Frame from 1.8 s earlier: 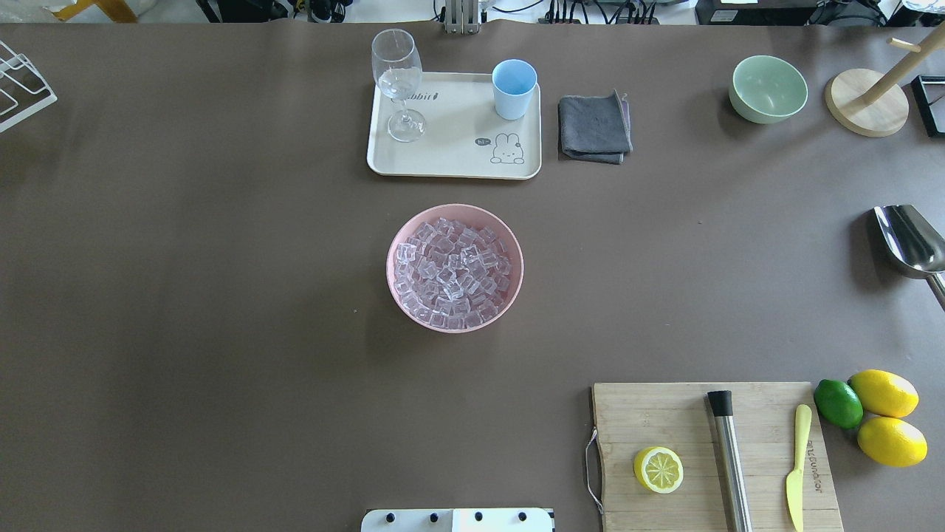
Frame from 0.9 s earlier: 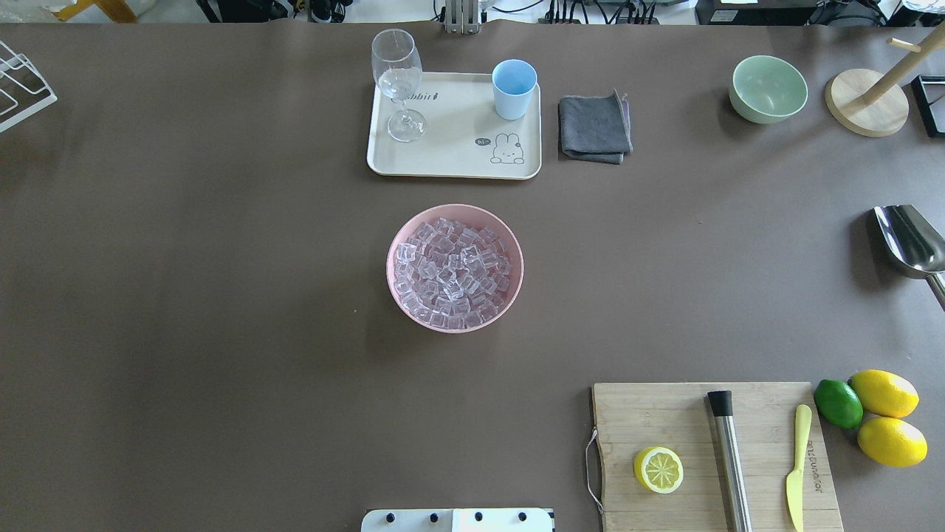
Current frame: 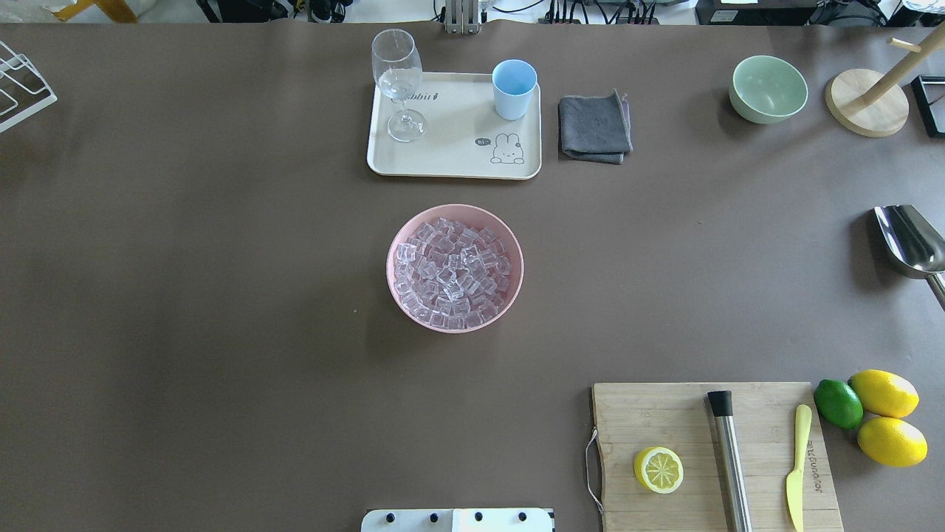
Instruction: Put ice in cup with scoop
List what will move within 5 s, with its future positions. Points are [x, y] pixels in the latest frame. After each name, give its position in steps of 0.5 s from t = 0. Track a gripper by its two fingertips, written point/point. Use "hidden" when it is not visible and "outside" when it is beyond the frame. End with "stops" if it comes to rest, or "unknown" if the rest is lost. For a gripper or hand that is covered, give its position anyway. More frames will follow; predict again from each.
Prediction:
metal ice scoop: [916, 253] [916, 253] [916, 253] [916, 253] [916, 253] [912, 253] [884, 222] [812, 187] [740, 158] [666, 163] [587, 208]
robot's left gripper: outside outside/[30, 209] [105, 183]/[128, 220] [226, 208]/[234, 254] [316, 212]/[319, 262] [362, 234]/[364, 283] [376, 238]/[377, 287] [376, 244]/[376, 292] [384, 253]/[382, 302] [392, 263]/[388, 312] [393, 265]/[389, 315]
robot's right gripper: outside [935, 264]/outside [923, 295]/outside [914, 309]/outside [923, 317]/outside [927, 318]/[938, 317] [908, 283]/[920, 279] [867, 236]/[876, 227] [810, 200]/[816, 188] [715, 201]/[719, 187] [635, 239]/[637, 224]

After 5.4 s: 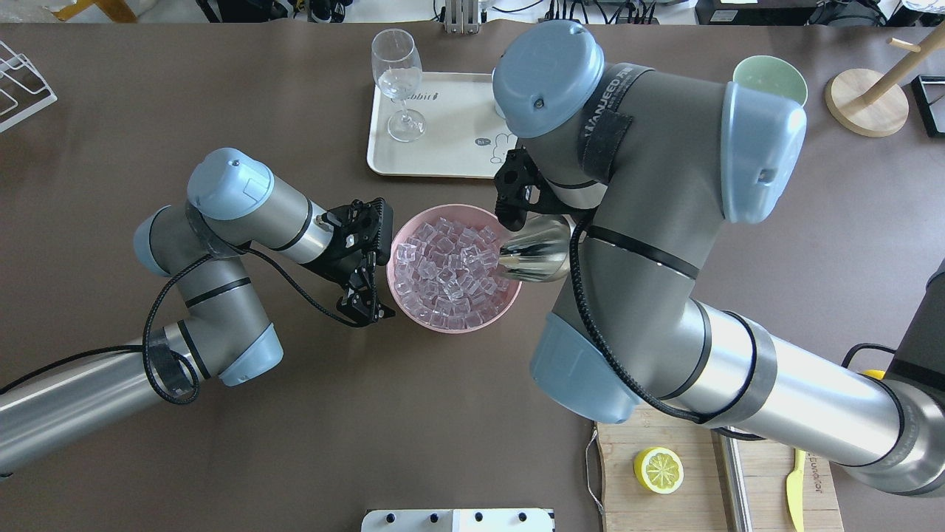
metal ice scoop: [561, 251] [516, 266] [505, 274] [499, 282] [495, 283] [490, 274] [484, 262] [484, 251] [533, 203] [578, 154] [588, 101]
portion of clear ice cubes: [452, 269] hidden hidden hidden [437, 272] [433, 264] [430, 253] [434, 238] [496, 194] [554, 150] [568, 98]
robot's left gripper: [393, 265]/[389, 314] [394, 265]/[390, 314] [394, 264]/[391, 314] [395, 264]/[391, 314] [395, 264]/[391, 314] [395, 264]/[391, 314] [395, 264]/[391, 314] [395, 265]/[391, 315] [394, 265]/[391, 315] [387, 260]/[385, 310] [346, 237]/[346, 285]
robot's right gripper: [619, 267]/[620, 252] [586, 286]/[586, 271] [574, 285]/[575, 271] [569, 284]/[569, 270] [567, 285]/[568, 272] [563, 285]/[565, 272] [555, 288]/[558, 275] [560, 283]/[564, 270] [586, 258]/[590, 247] [640, 207]/[646, 197] [657, 144]/[665, 136]

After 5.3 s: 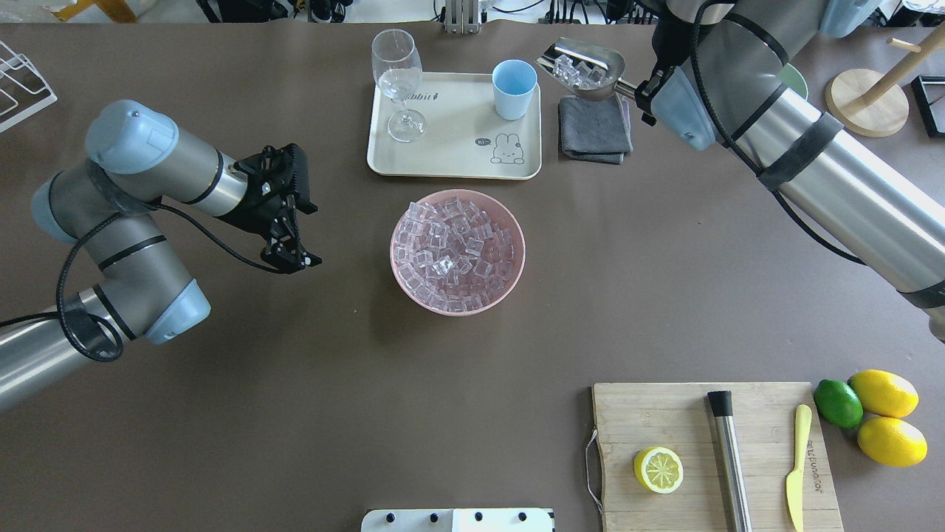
metal ice scoop: [594, 74] [589, 74] [578, 79] [575, 77] [572, 73] [570, 70] [579, 69] [709, 91] [848, 159] [899, 200] [906, 217]
portion of clear ice cubes: [576, 71] [569, 72] [554, 83] [545, 83] [529, 81] [511, 81] [504, 83] stops
robot's left gripper: [311, 213]/[315, 260] [217, 141]/[234, 189] [48, 95]/[85, 141] outside outside outside outside outside stops
robot's right gripper: [646, 124]/[654, 116] [637, 108]/[643, 100] [643, 113]/[649, 104] [642, 106]/[649, 96] [642, 98]/[649, 89] [642, 94]/[648, 84] [691, 98]/[698, 88] [814, 165]/[827, 157] [902, 254]/[916, 252] [919, 291]/[932, 291] [914, 299]/[926, 300]

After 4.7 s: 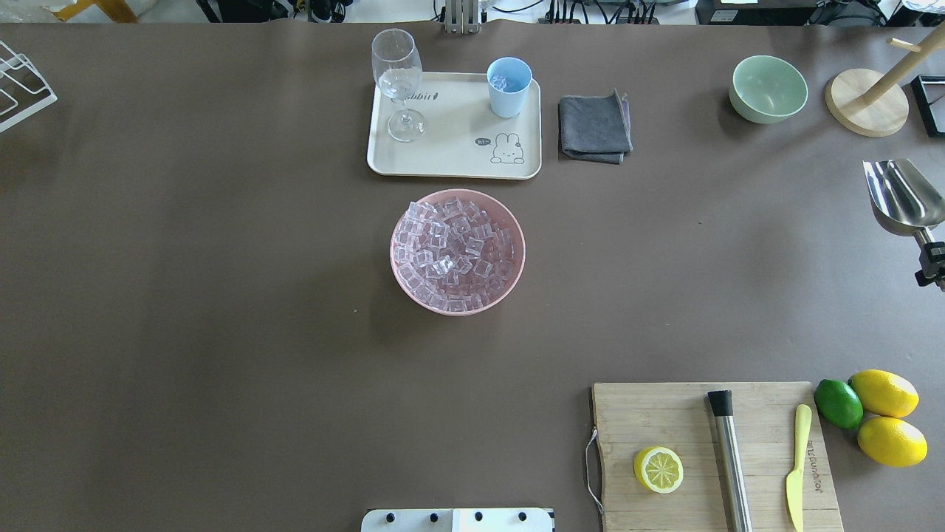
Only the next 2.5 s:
metal ice scoop: [908, 210] [905, 222] [902, 234] [899, 245] stops
robot's right gripper: [916, 296]/[928, 296] [911, 301]/[931, 301] [903, 297]/outside outside outside outside

